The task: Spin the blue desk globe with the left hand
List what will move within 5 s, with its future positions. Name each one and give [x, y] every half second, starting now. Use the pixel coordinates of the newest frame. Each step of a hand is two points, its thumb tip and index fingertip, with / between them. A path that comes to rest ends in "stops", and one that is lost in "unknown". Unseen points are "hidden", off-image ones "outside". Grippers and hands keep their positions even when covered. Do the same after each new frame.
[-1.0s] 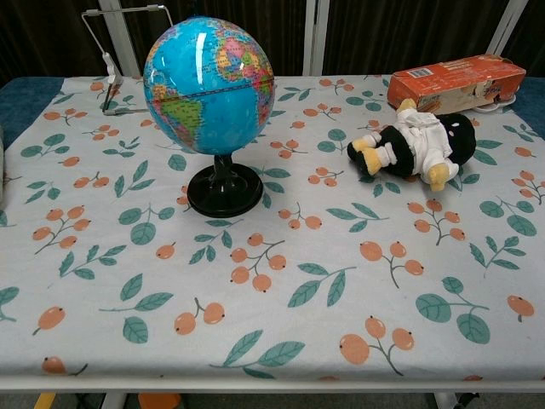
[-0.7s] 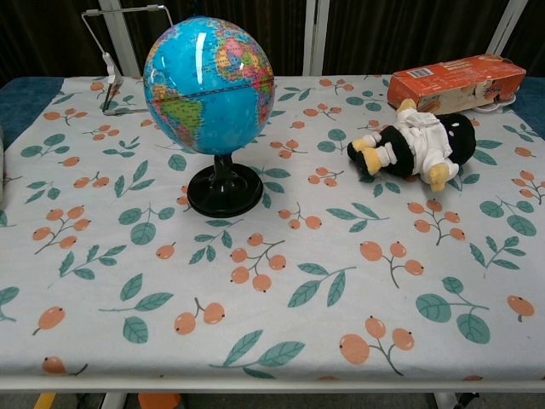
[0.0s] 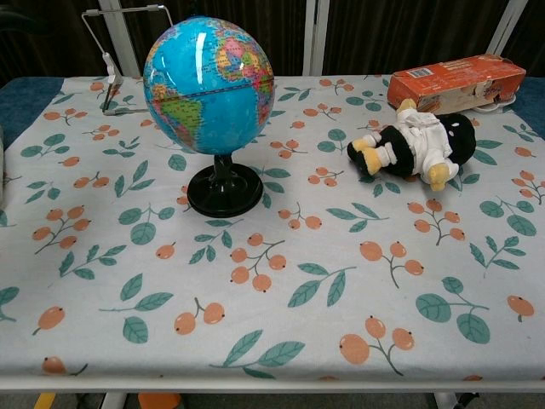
blue desk globe: [212, 106] [212, 106] [212, 106] [217, 105] [212, 105] [213, 106] [214, 105] [221, 102] [235, 97] [219, 103] [213, 105]
left robot hand: [0, 166]/[51, 31] [66, 176]/[134, 30] [106, 182]/[181, 43] [104, 186]/[175, 50] [77, 179]/[138, 55] [75, 146]/[122, 5] [126, 170]/[189, 10] [135, 198]/[205, 52] [101, 193]/[157, 64] [79, 170]/[125, 42] [101, 155]/[139, 7]

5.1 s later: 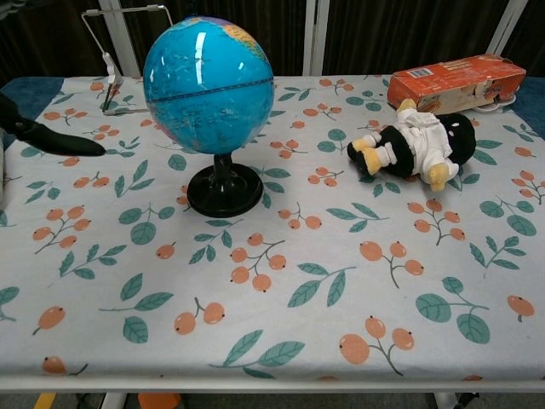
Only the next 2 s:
blue desk globe: [212, 106] [211, 105] [212, 104] [222, 98] [214, 104]
left robot hand: [106, 152]/[141, 0] [126, 188]/[200, 30] [119, 198]/[188, 53] [95, 206]/[157, 80] outside

